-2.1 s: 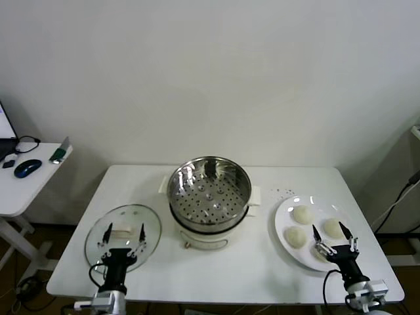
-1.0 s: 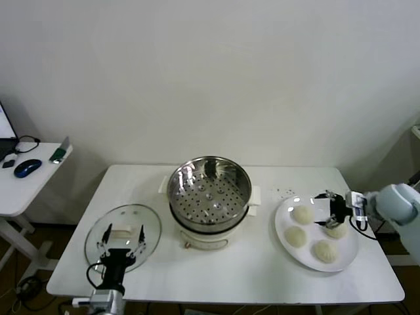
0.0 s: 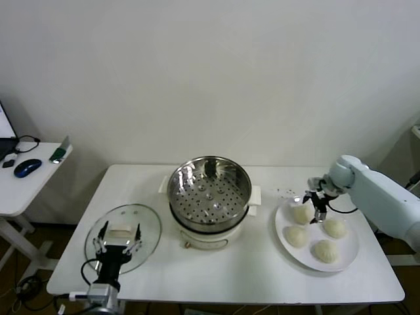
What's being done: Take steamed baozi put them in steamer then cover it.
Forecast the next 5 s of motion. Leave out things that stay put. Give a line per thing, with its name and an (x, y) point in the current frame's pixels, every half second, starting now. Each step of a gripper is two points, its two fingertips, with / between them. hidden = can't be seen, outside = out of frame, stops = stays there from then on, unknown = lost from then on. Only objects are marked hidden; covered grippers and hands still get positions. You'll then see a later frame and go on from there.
white baozi: (303, 215) (302, 215) (301, 212) (295, 194) (262, 156) (224, 157) (211, 174) (211, 180) stops
robot's left gripper: (109, 220)/(139, 222) (108, 221)/(138, 223) (108, 222)/(138, 224) (109, 223)/(139, 226) (109, 226)/(139, 229) (110, 228)/(141, 231) (111, 228)/(141, 232) (112, 230)/(142, 234) (113, 230)/(143, 233) (112, 232)/(142, 236) (111, 233)/(141, 237)
robot's right gripper: (305, 204)/(313, 224) (303, 208)/(311, 227) (303, 207)/(310, 222) (287, 179)/(297, 193) (245, 149)/(262, 158) (213, 160)/(232, 163) (204, 176)/(223, 175) (202, 180)/(224, 179) (213, 162)/(237, 166) (263, 159)/(279, 179) (297, 201)/(307, 223)

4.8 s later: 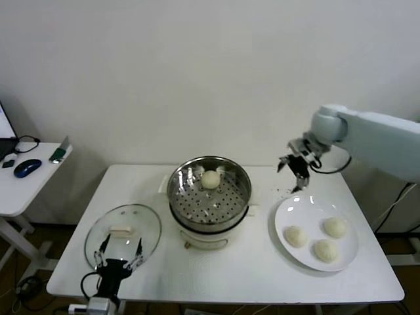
white baozi: (295, 237) (295, 237) (295, 237) (295, 237) (295, 234) (278, 190) (255, 157) (214, 169) (202, 180) (197, 190) (194, 198)
robot's left gripper: (112, 232)/(142, 236) (109, 235)/(139, 238) (108, 236)/(138, 240) (108, 237)/(139, 240) (108, 238)/(138, 241) (116, 235)/(146, 239) (125, 232)/(155, 238) (123, 229)/(153, 234) stops
robot's right gripper: (290, 184)/(301, 206) (300, 218)/(308, 241) (297, 227)/(305, 249) (297, 229)/(303, 249) (297, 224)/(302, 242) (289, 175)/(293, 192) (246, 146)/(250, 163) (209, 166)/(213, 182) (196, 185)/(201, 202) (196, 187)/(201, 208) (217, 171)/(224, 192)

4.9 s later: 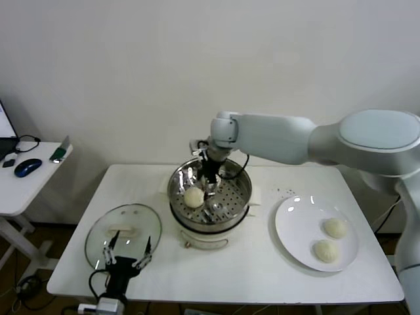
white baozi: (325, 251) (325, 251) (325, 251) (324, 247) (322, 238) (319, 230) (301, 204) (258, 176) (225, 192) (216, 208) (214, 211)
robot's left gripper: (121, 229)/(151, 234) (117, 231)/(148, 236) (113, 232)/(144, 235) (109, 235)/(141, 237) (109, 237)/(140, 239) (109, 239)/(140, 241) (111, 240)/(142, 242) stops
robot's right gripper: (208, 176)/(214, 197) (266, 175)/(275, 196) (312, 214)/(324, 238) (325, 238)/(337, 263) (323, 241)/(335, 264) (321, 239)/(331, 257) (296, 189)/(312, 202) (242, 170)/(262, 174) (214, 198)/(235, 197) (208, 212)/(231, 208) (208, 199)/(234, 197)

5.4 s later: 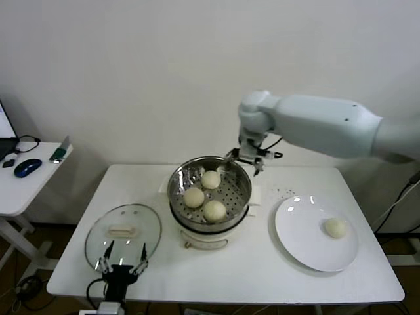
white baozi: (335, 228) (335, 228) (335, 228) (335, 228) (334, 227) (325, 211) (299, 177) (255, 159) (232, 173) (228, 185) (228, 190)
robot's left gripper: (115, 239)/(145, 241) (117, 236)/(147, 239) (117, 238)/(148, 241) (117, 240)/(147, 244) (117, 241)/(147, 244) (118, 241)/(148, 245) (128, 243)/(157, 248) (138, 241)/(167, 247) (135, 237)/(165, 243) stops
robot's right gripper: (239, 167)/(263, 176) (309, 184)/(324, 204) (340, 213)/(351, 235) (339, 218)/(349, 240) (334, 219)/(342, 240) (330, 211)/(336, 228) (297, 166)/(301, 182) (254, 154)/(256, 170) (233, 168)/(235, 184) (230, 179)/(233, 196) (231, 177)/(235, 197)

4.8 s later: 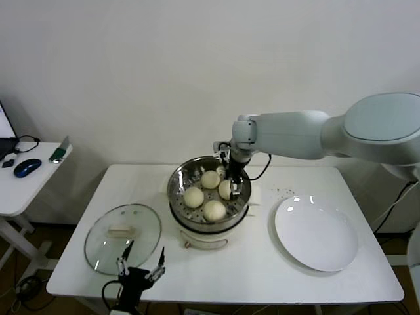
robot's left gripper: (135, 239)/(165, 245) (134, 238)/(164, 244) (130, 232)/(161, 238) (128, 227)/(159, 234) (125, 221)/(155, 231) (117, 214)/(141, 229) (124, 212)/(133, 229) (126, 217)/(126, 235) (123, 210)/(122, 226) (125, 206)/(126, 219) (124, 209)/(124, 213)
robot's right gripper: (231, 178)/(235, 199) (235, 166)/(238, 186) (244, 144)/(244, 167) (259, 139)/(249, 160) (279, 143)/(260, 158) (313, 165)/(290, 173) (329, 204)/(305, 207) (337, 217)/(312, 220) (337, 221)/(312, 224) (335, 224)/(310, 228) (333, 224)/(308, 228)

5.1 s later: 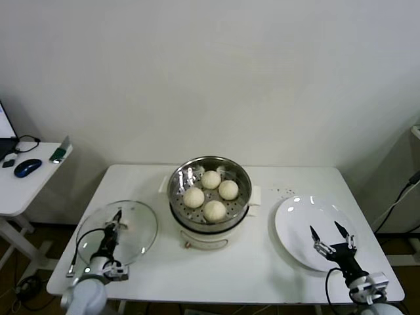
glass lid with white handle: (117, 235) (105, 224) (101, 202) (152, 189) (197, 186) (210, 188) stops
robot's left gripper: (123, 209)/(123, 211) (110, 197)/(110, 199) (101, 173)/(102, 175) (147, 160)/(147, 161) (194, 156)/(195, 158) (212, 159)/(212, 161) (212, 160)/(212, 162) (211, 162)/(211, 164) (207, 162)/(208, 167) (204, 158)/(208, 175) (172, 163)/(186, 182)
robot's right gripper: (333, 224)/(308, 228) (331, 218)/(307, 223) (326, 209)/(303, 215) (325, 203)/(301, 210) (330, 204)/(306, 210) stops

